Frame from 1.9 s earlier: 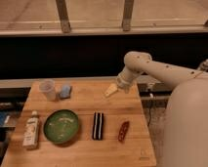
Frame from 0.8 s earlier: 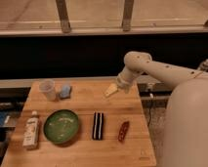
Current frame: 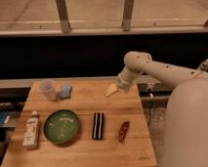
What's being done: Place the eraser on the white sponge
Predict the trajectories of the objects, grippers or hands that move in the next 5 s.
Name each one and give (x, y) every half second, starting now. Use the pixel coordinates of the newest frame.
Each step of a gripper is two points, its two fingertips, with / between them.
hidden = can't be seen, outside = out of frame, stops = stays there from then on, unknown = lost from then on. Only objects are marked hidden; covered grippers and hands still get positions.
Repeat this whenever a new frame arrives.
black and white striped eraser: (98, 126) (98, 126) (98, 126) (98, 126) (98, 126) (98, 126) (98, 126) (100, 125) (100, 125) (103, 116) (106, 100)
robot's right gripper: (105, 98)/(121, 94) (105, 98)/(121, 94) (103, 105)/(120, 99) (99, 112)/(116, 105) (92, 117)/(109, 109) (90, 122)/(107, 114) (89, 129)/(106, 120) (92, 130)/(103, 124) (97, 127)/(98, 126) (101, 118)/(103, 117) (106, 101)/(107, 100)

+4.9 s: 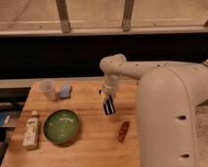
black and white striped eraser: (107, 102) (102, 92) (92, 85) (79, 82) (76, 81) (77, 81) (72, 79) (69, 80) (66, 80) (65, 81) (66, 83)
robot's right gripper: (106, 104)/(107, 104) (100, 92)/(101, 92) (91, 87)/(92, 87) (76, 83)/(77, 83) (75, 83)/(75, 82) (75, 83)/(76, 82) (70, 82)/(71, 81) (66, 82)/(67, 82) (64, 83)/(65, 82) (64, 85)/(65, 84) (67, 86)/(67, 85)

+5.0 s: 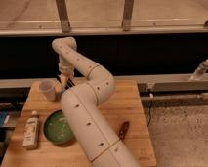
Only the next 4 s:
black and white striped eraser: (66, 83) (66, 83) (62, 85) (63, 86) (65, 86) (68, 87) stops
robot's right gripper: (67, 86)/(67, 85) (66, 87)/(67, 86) (63, 89)/(63, 89) (62, 89)/(63, 89) (68, 89)/(68, 88) (69, 91)/(69, 91) (68, 92)/(69, 91) (66, 95)/(71, 88) (65, 97)/(72, 86)

